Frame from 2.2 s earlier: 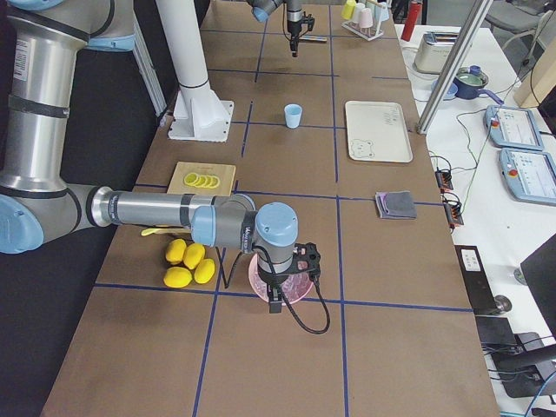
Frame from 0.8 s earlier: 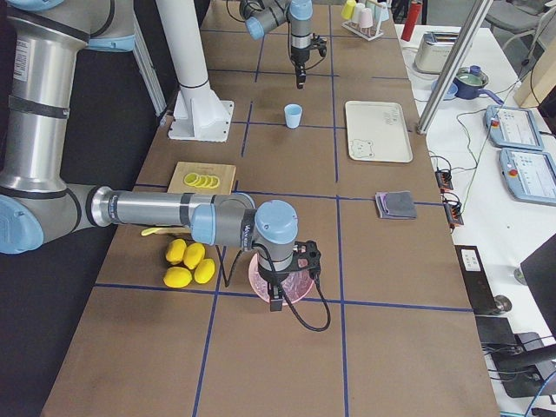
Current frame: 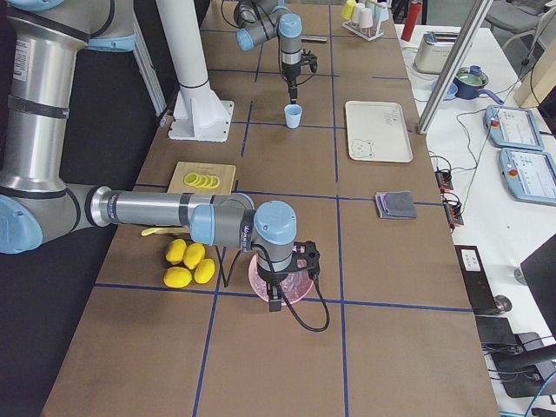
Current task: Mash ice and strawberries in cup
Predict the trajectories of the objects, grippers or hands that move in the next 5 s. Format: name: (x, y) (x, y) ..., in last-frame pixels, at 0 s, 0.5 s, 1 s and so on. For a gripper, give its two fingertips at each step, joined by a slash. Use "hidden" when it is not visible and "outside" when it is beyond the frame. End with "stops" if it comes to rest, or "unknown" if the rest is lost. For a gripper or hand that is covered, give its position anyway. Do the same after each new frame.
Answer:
robot's left gripper: (290, 94)/(292, 104) (295, 74)/(294, 85) (316, 30)/(312, 40) (320, 0)/(316, 6) (315, 2)/(312, 8) (315, 20)/(313, 27) (313, 30)/(311, 38) (317, 34)/(315, 41) stops

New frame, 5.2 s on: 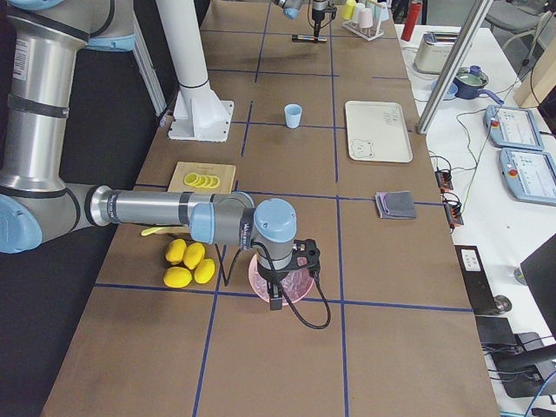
metal muddler with black tip: (309, 38) (315, 36) (328, 32) (341, 28) (330, 41) (318, 57) (306, 72) (297, 85) (296, 90) stops
robot's left gripper: (314, 38)/(313, 43) (317, 40)/(317, 42) (338, 35)/(336, 37) (351, 27)/(347, 28) (341, 34)/(335, 35) (316, 52)/(310, 54) (310, 67)/(303, 68) (300, 79)/(294, 81) (299, 86)/(293, 88) stops
robot's right gripper: (271, 273)/(275, 304) (272, 271)/(276, 302) (273, 267)/(277, 298) (275, 266)/(278, 297) (278, 261)/(282, 292) stops

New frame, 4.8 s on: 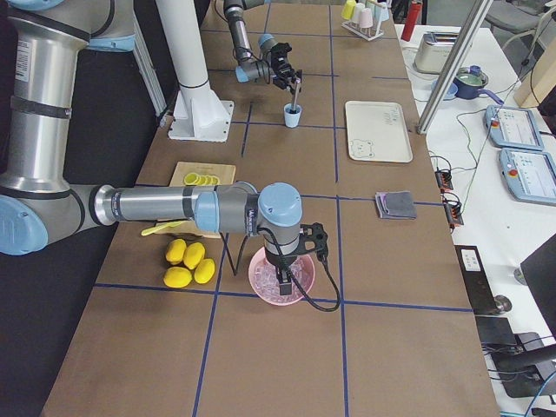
metal muddler with black tip: (295, 99) (296, 87) (302, 75) (307, 59) (312, 36) (314, 20) (310, 23) (307, 27) (305, 32) (304, 36) (303, 38)
robot's left gripper: (299, 92)/(294, 94) (301, 80)/(295, 82) (305, 70)/(300, 72) (313, 62)/(307, 66) (321, 41)/(317, 44) (322, 17)/(320, 21) (311, 18)/(311, 22) (313, 28)/(313, 32) (311, 33)/(310, 36) (308, 37)/(308, 40) (307, 39)/(307, 43)

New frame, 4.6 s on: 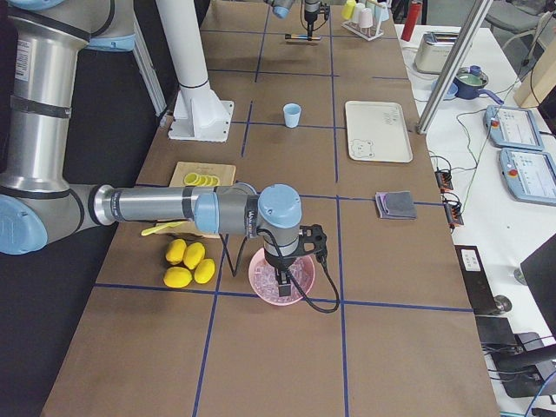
robot's left gripper: (308, 38)/(307, 41) (307, 38)/(306, 44) (309, 28)/(306, 35) outside/(309, 4) outside stops
robot's right gripper: (279, 260)/(284, 291) (279, 259)/(284, 290) (280, 259)/(284, 289) (280, 259)/(284, 289) (280, 259)/(284, 290) (280, 259)/(284, 290) (280, 259)/(284, 289) (280, 259)/(284, 289) (292, 258)/(298, 288) (306, 262)/(312, 293) (306, 263)/(312, 294)

